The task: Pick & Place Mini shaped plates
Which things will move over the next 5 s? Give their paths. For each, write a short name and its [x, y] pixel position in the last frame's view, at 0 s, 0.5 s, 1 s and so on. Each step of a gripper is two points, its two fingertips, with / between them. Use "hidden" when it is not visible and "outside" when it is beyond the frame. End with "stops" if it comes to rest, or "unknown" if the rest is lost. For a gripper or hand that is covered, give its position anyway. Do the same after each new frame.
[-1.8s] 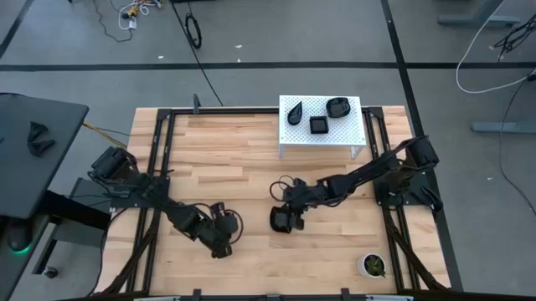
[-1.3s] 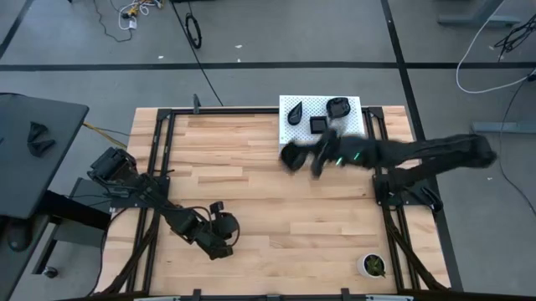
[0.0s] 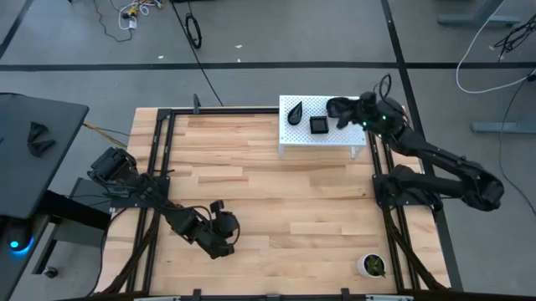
robot's left gripper: [239, 226]/[240, 227] [240, 224]/[241, 225] [241, 221]/[241, 222] [242, 218]/[242, 220] [242, 219]/[242, 220] [242, 219]/[242, 220] [242, 216]/[242, 216] [225, 207]/[225, 207] [211, 197]/[211, 197] [204, 194]/[204, 194] [205, 195]/[204, 196]
robot's right gripper: [333, 101]/[338, 98] [319, 185]/[316, 177] [329, 181]/[328, 175] [335, 179]/[333, 173] [359, 180]/[356, 173] [339, 181]/[337, 175] stops

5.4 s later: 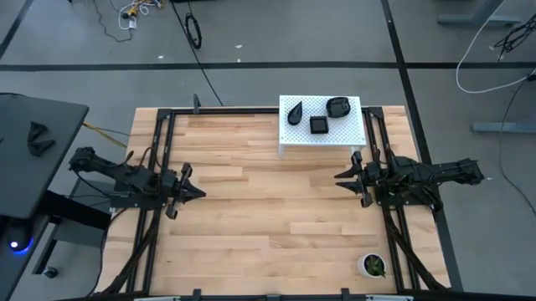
robot's left gripper: [205, 195]/[204, 196] [204, 192]/[204, 193] [206, 186]/[206, 187] [207, 185]/[206, 186] [206, 181]/[206, 182] stops
robot's right gripper: [336, 184]/[334, 177] [335, 184]/[334, 177] [335, 184]/[334, 177] [335, 184]/[334, 177] [335, 184]/[334, 177] [335, 184]/[334, 177] [335, 167]/[336, 161] [336, 172]/[335, 168] [335, 176]/[335, 176] stops

